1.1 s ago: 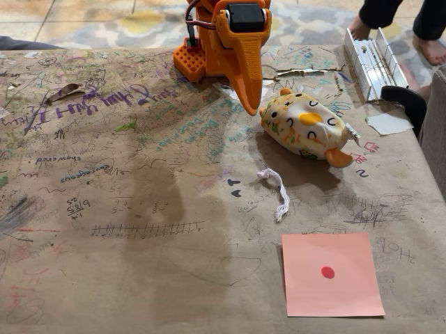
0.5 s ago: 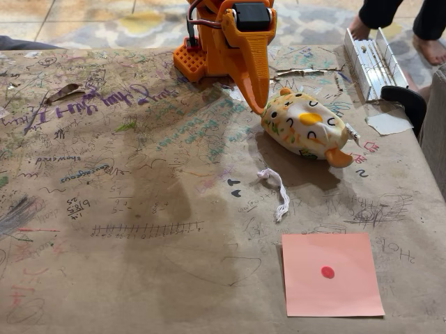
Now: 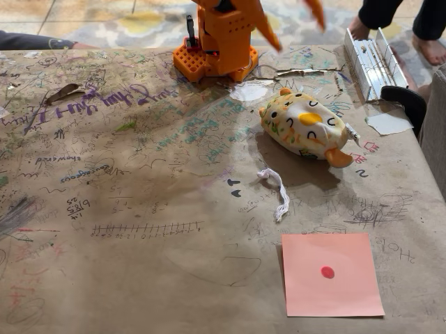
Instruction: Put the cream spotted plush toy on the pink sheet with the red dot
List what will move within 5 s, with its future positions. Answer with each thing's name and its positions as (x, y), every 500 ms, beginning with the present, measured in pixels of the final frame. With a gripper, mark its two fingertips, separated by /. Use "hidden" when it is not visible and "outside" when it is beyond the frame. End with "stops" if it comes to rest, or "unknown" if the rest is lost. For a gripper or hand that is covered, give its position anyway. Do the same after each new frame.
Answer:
cream spotted plush toy: (305, 127) (301, 132) (297, 138) (285, 115) (255, 16) (273, 81) (291, 146) (305, 198) (305, 198) (308, 196) (307, 181)
gripper: (283, 50)/(307, 37) (287, 88)/(329, 84) (279, 136)/(310, 137) (276, 123)/(277, 123) outside outside outside (251, 83)/(271, 79) (274, 86)/(274, 85) (241, 119)/(241, 119) (241, 118)/(241, 118)

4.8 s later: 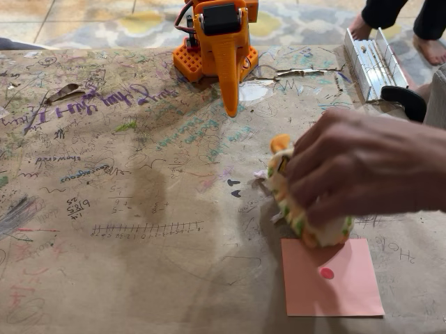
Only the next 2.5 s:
cream spotted plush toy: (309, 195) (304, 161) (299, 127) (298, 120) stops
gripper: (234, 118)/(234, 118) (243, 118)/(243, 118) (239, 118)/(239, 118) (236, 118)/(236, 118) (232, 119)/(232, 119) (232, 119)/(232, 119)

